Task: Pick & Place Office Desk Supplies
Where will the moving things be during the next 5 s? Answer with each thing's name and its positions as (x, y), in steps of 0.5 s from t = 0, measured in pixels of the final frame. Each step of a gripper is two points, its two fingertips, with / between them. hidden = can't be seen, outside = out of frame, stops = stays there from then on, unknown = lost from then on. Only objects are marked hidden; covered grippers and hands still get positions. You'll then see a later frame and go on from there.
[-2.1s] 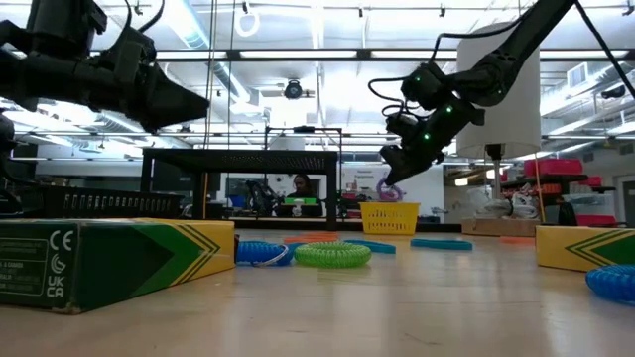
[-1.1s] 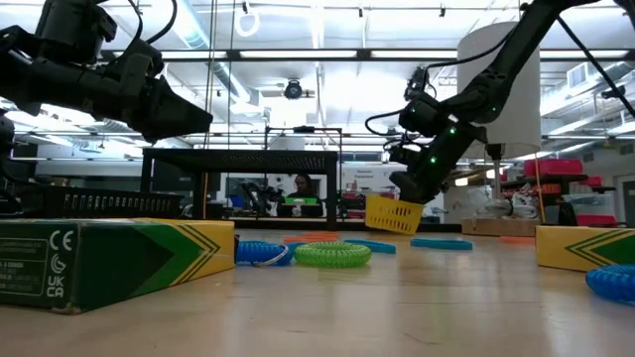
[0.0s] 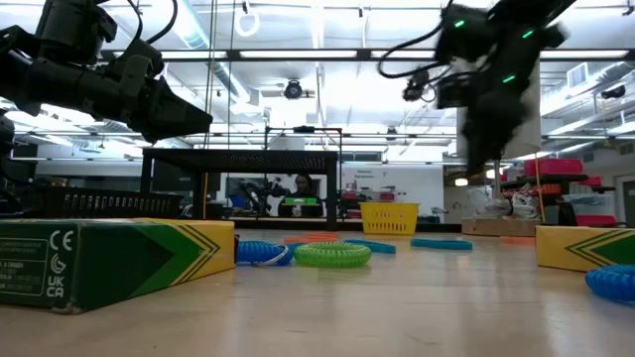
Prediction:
red coil bracelet: hidden hidden hidden hidden hidden hidden hidden (476, 226) (373, 168) (319, 115) (333, 129)
robot's left gripper: (210, 127)/(211, 119) (211, 125)/(211, 117) (213, 114)/(213, 106) (215, 99)/(214, 90) stops
robot's right gripper: (469, 179)/(466, 180) (552, 186)/(539, 191) (568, 227)/(551, 224) (573, 232)/(554, 228) (571, 242)/(550, 239) (587, 267)/(569, 261) (570, 259)/(569, 258) (471, 228)/(471, 228) (363, 166)/(363, 166) (308, 91)/(308, 91) (325, 114)/(326, 114)

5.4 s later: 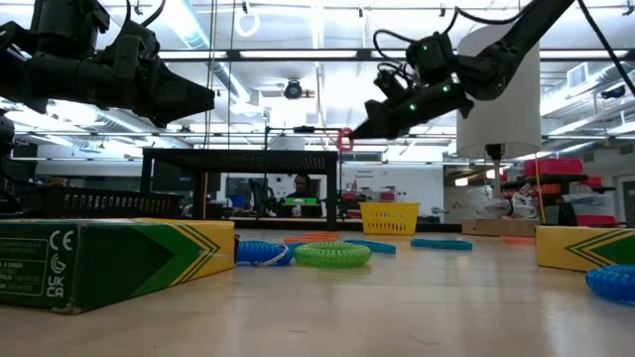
red coil bracelet: (344, 140) (377, 179) (390, 195) (390, 195) hidden hidden hidden hidden hidden hidden hidden
robot's left gripper: (215, 104)/(214, 95) (215, 103)/(214, 95) (215, 103)/(214, 95) (215, 103)/(214, 95) (215, 104)/(214, 96) (215, 133)/(214, 125) (195, 192)/(192, 186) (198, 221)/(196, 217) (215, 216)/(215, 216) (211, 235)/(213, 236) (219, 232)/(220, 233)
robot's right gripper: (349, 136)/(349, 136) (382, 176)/(382, 176) (392, 189)/(393, 188) (391, 189)/(394, 188) (384, 187)/(394, 184) (362, 178)/(369, 174) (315, 112)/(322, 110) (337, 75)/(345, 71) (347, 81)/(354, 75) stops

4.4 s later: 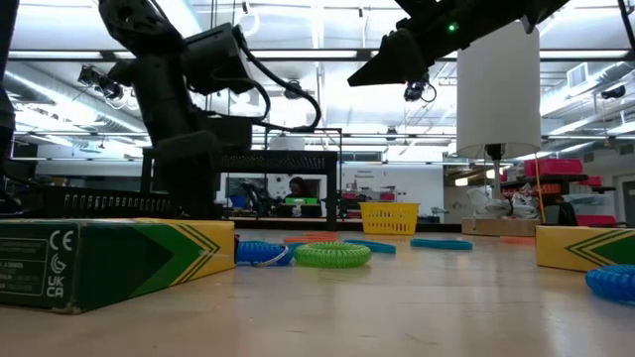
teal band: hidden hidden hidden (219, 217) (172, 176) (114, 169) hidden hidden hidden hidden hidden
robot's left gripper: (211, 234)/(213, 235) (218, 233)/(220, 233) (219, 233)/(219, 233) (227, 208)/(227, 208) (184, 162)/(184, 162) (131, 154)/(131, 154) (100, 184)/(100, 188) (150, 179)/(151, 185) (199, 176)/(208, 172) (196, 215)/(207, 214) (203, 232)/(212, 233)

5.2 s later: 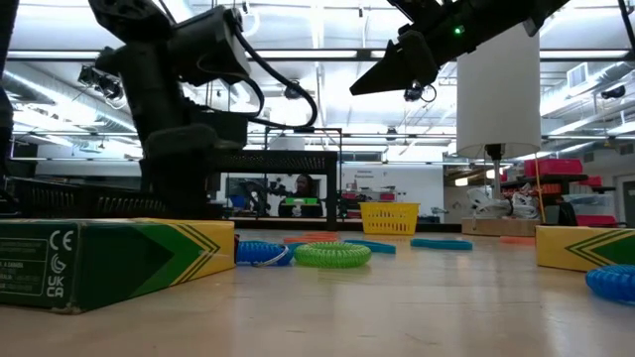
teal band: hidden hidden hidden (212, 207) (156, 160) (107, 176) hidden hidden hidden hidden hidden
robot's left gripper: (200, 236)/(205, 237) (196, 239)/(193, 241) (200, 238)/(200, 238) (223, 191)/(223, 191) (169, 142)/(169, 142) (120, 159)/(120, 159) (114, 167)/(116, 173) (215, 130)/(217, 116) (251, 192)/(256, 180) (257, 222)/(261, 224) (273, 214)/(272, 212)

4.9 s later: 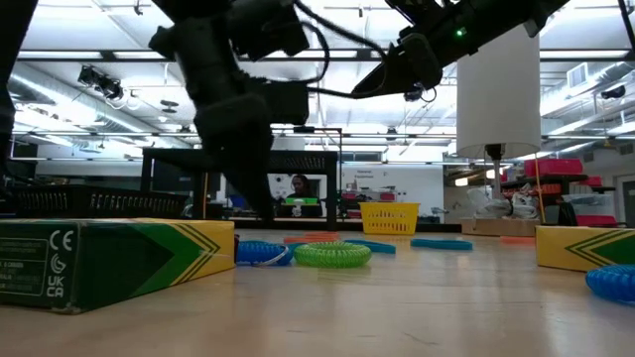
teal band: (275, 247) (275, 247) (275, 247) (272, 242) (240, 214) (190, 173) hidden hidden hidden hidden hidden
robot's left gripper: (269, 217)/(270, 218) (272, 218)/(271, 215) (264, 246)/(262, 247) (268, 245)/(268, 245) (254, 223)/(254, 223) (208, 160)/(208, 160) (136, 162)/(136, 162) (96, 188)/(96, 189) (116, 179)/(116, 191) (142, 160)/(146, 175) (236, 133)/(239, 136)

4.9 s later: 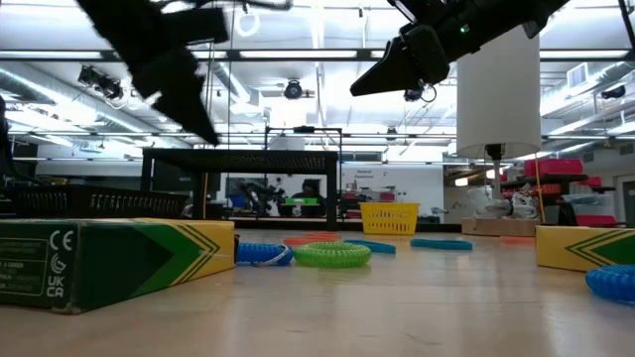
orange band: (310, 241) (310, 241) (310, 241) (310, 241) (310, 241) (308, 241) (304, 240) (267, 201) (197, 171) (156, 167) hidden
robot's left gripper: (213, 135)/(218, 142) (269, 155)/(267, 148) (291, 208)/(293, 202) (296, 234)/(299, 230) (300, 233)/(304, 229) (307, 244)/(312, 243) (309, 239)/(309, 239) (276, 189)/(276, 189) (212, 154)/(212, 154) (145, 162)/(145, 162) (114, 194)/(114, 195)
robot's right gripper: (350, 92)/(351, 89) (352, 96)/(352, 92) (354, 99)/(354, 95) (342, 63)/(346, 62) (356, 6)/(362, 9) (359, 18)/(364, 19) (361, 27)/(365, 28) (362, 32)/(366, 33) (365, 39)/(368, 40) stops

